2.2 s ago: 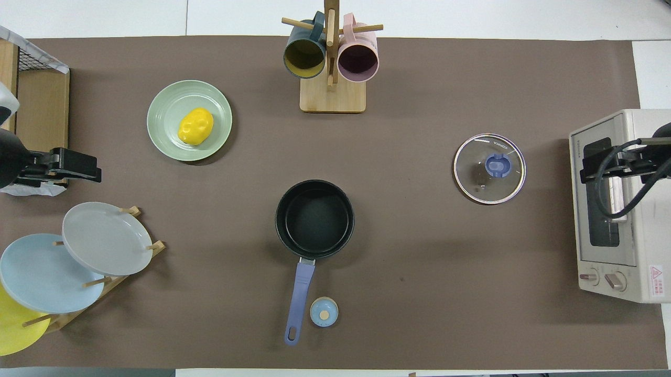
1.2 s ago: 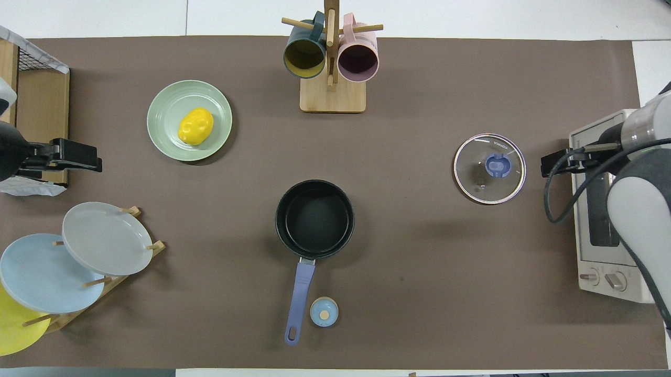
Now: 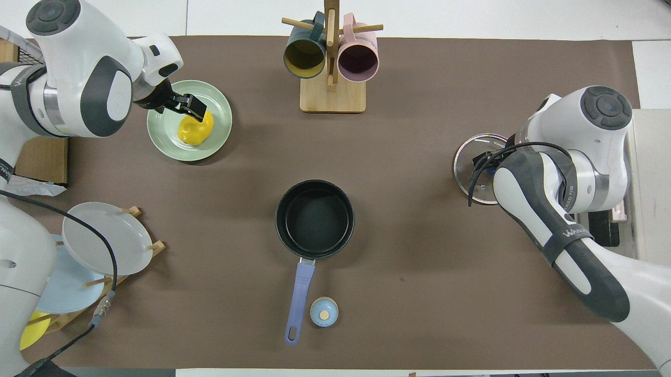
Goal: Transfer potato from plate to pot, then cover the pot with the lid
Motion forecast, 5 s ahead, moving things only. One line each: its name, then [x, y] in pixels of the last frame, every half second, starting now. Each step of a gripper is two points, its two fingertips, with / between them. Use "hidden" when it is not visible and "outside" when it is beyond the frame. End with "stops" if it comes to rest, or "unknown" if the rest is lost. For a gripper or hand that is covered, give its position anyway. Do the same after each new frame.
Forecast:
yellow potato: [195, 126] [195, 126] [194, 127] [193, 127] [191, 125] [211, 140] [266, 181] [297, 211] [311, 229] [317, 231] [320, 230]
glass lid with blue knob: [489, 169] [489, 169] [489, 169] [485, 166] [495, 162] [516, 160] [521, 159] [521, 160] [511, 158] [474, 163] [448, 171]
robot's left gripper: [198, 115]/[161, 108] [205, 120]/[171, 110] [213, 125]/[180, 114] [212, 127]/[179, 115] [199, 123]/[175, 115] [204, 116]/[173, 118] [301, 188]/[272, 192] [314, 210]/[287, 214] [325, 221]/[298, 226] [333, 225]/[308, 230] [325, 208]/[286, 217]
robot's right gripper: [514, 160]/[478, 167] [513, 162]/[477, 169] [506, 165]/[481, 169] [501, 165]/[476, 171] [529, 153]/[499, 160] [562, 146]/[528, 156] [547, 148]/[514, 158] [547, 148]/[513, 158] [532, 145]/[498, 153] [495, 153]/[462, 161] [469, 162]/[435, 171]

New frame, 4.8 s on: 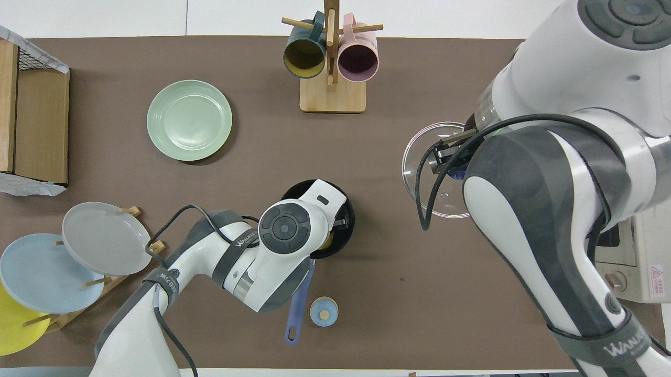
glass lid with blue knob: [450, 170] [432, 174] [387, 187] [335, 206] [316, 213] stops
robot's left gripper: [333, 222]/[304, 228] [263, 165]/[218, 177] [121, 160]/[69, 166] [90, 158]/[34, 163] [92, 158]/[37, 162] [98, 157]/[43, 162] [101, 156]/[46, 162] [91, 157]/[34, 162] stops
robot's right gripper: [476, 159]/[442, 168] [469, 161]/[435, 170] [388, 181]/[354, 187] [338, 203]/[306, 208] [329, 204]/[298, 209] [331, 219]/[302, 224] [334, 220]/[305, 224] [329, 224]/[300, 229] [329, 224]/[300, 229] [328, 223]/[299, 228] [330, 216]/[301, 221]

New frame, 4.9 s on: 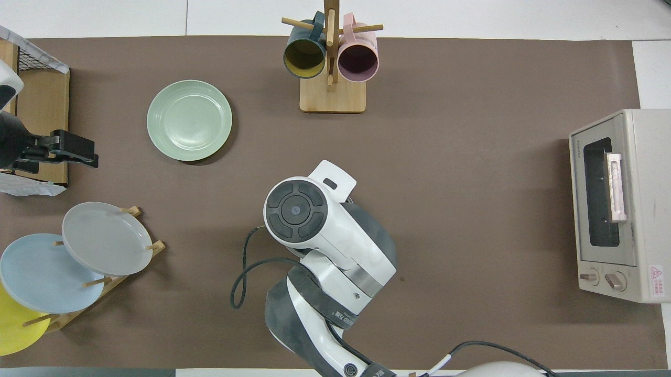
robot's right gripper: [330, 217]/[301, 222] [329, 215]/[301, 220] [329, 216]/[300, 220] [329, 216]/[300, 220] [338, 211]/[296, 217] [373, 186]/[324, 188] [516, 166]/[458, 166] [600, 174]/[536, 176] [631, 176]/[570, 172] [646, 179]/[584, 175] [658, 179]/[597, 176]

